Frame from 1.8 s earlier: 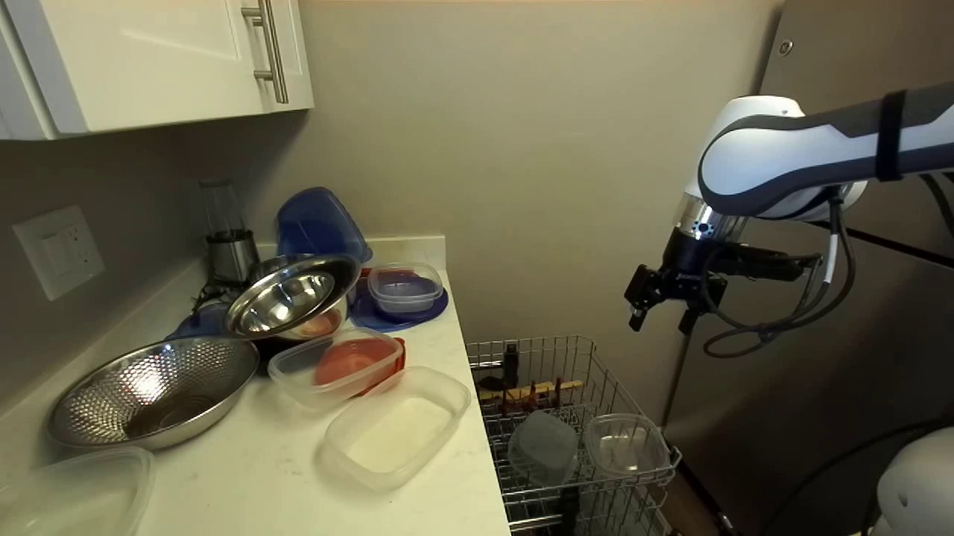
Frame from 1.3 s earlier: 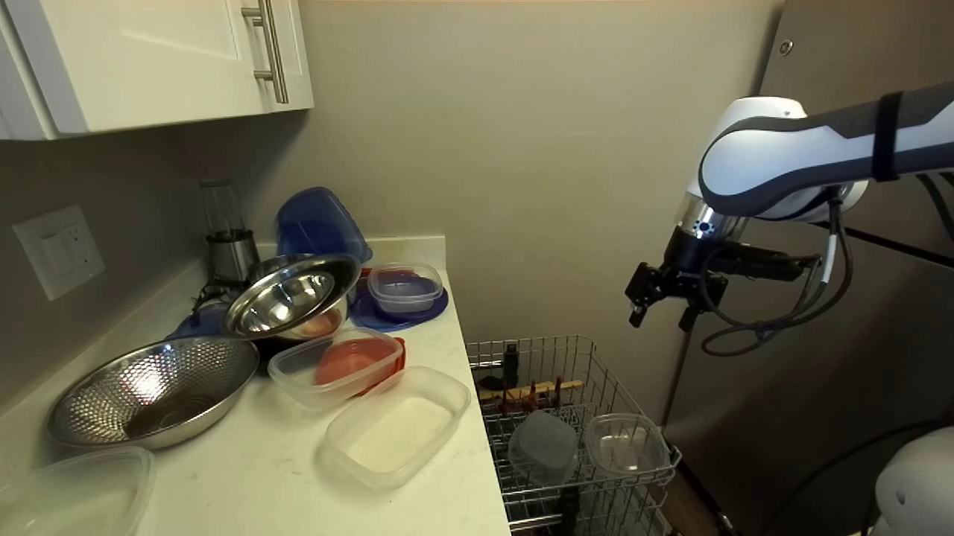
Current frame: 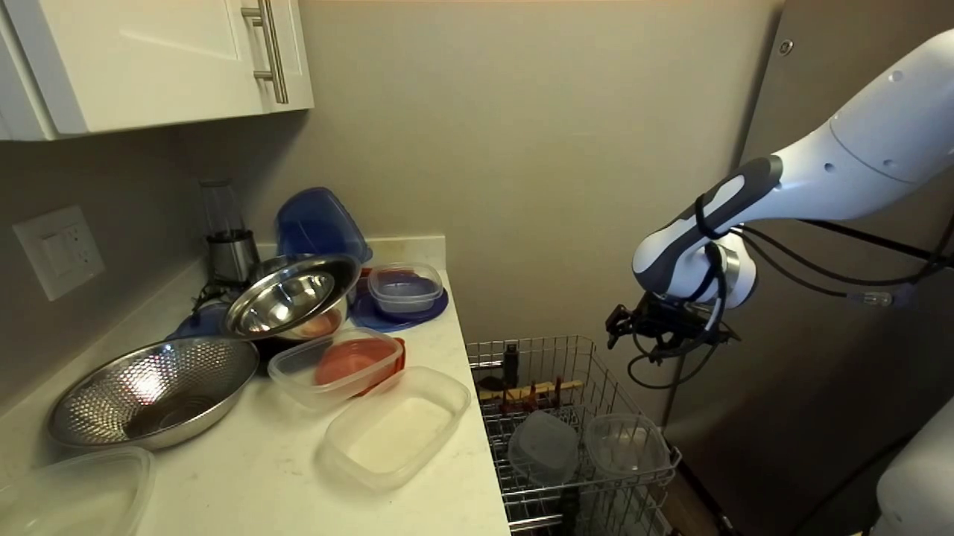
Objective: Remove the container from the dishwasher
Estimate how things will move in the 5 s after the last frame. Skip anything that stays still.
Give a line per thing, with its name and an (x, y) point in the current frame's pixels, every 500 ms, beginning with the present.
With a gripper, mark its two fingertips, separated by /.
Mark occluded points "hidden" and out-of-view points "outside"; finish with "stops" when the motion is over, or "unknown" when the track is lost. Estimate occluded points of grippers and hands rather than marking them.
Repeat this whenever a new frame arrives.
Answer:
clear square plastic container: (626, 450) (626, 450) (626, 450) (626, 450) (626, 450) (626, 450) (626, 450) (626, 449) (625, 448) (619, 440) (597, 417)
gripper: (649, 360)/(611, 347) (649, 368)/(612, 360) (648, 369)/(611, 361) (653, 389)/(617, 385) (650, 413)/(618, 419) (640, 408)/(617, 425) (621, 404)/(603, 426) (623, 411)/(607, 432) (613, 417)/(602, 431) (611, 423)/(608, 427) (615, 407)/(614, 407)

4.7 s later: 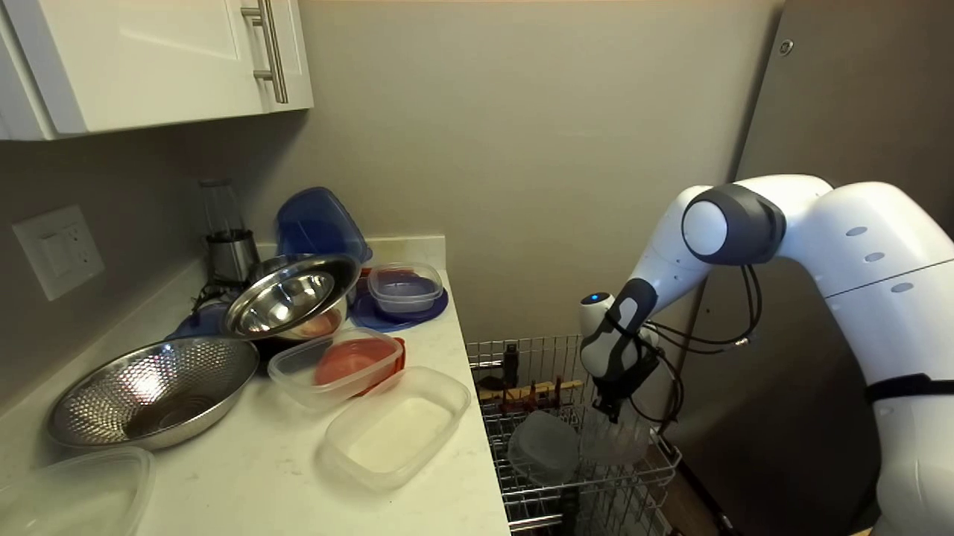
clear square plastic container: (616, 436) (582, 400) (577, 374) (553, 355) (528, 344) (502, 338) (477, 332) (465, 328) (458, 327) (446, 328) (433, 333)
gripper: (616, 420)/(614, 422) (609, 392)/(608, 392) (605, 372)/(604, 373) (576, 350)/(575, 350) (547, 333)/(546, 333) (505, 328)/(504, 328) (491, 332)/(490, 333) (479, 316)/(478, 316) (486, 324)/(484, 324) (470, 329)/(469, 329) (462, 324)/(460, 324)

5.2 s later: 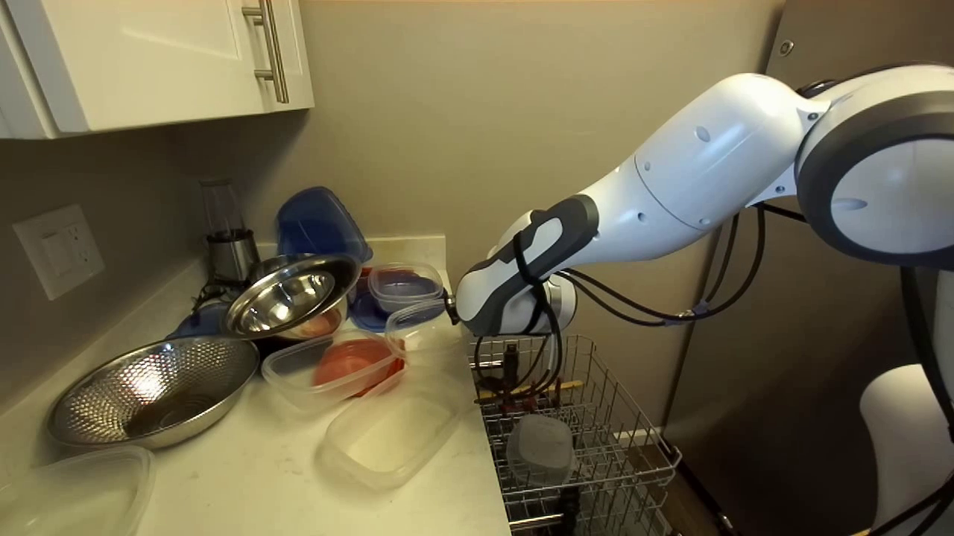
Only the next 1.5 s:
gripper: (461, 320)/(453, 320) (467, 313)/(441, 313) (476, 305)/(439, 305) (476, 305)/(439, 305)

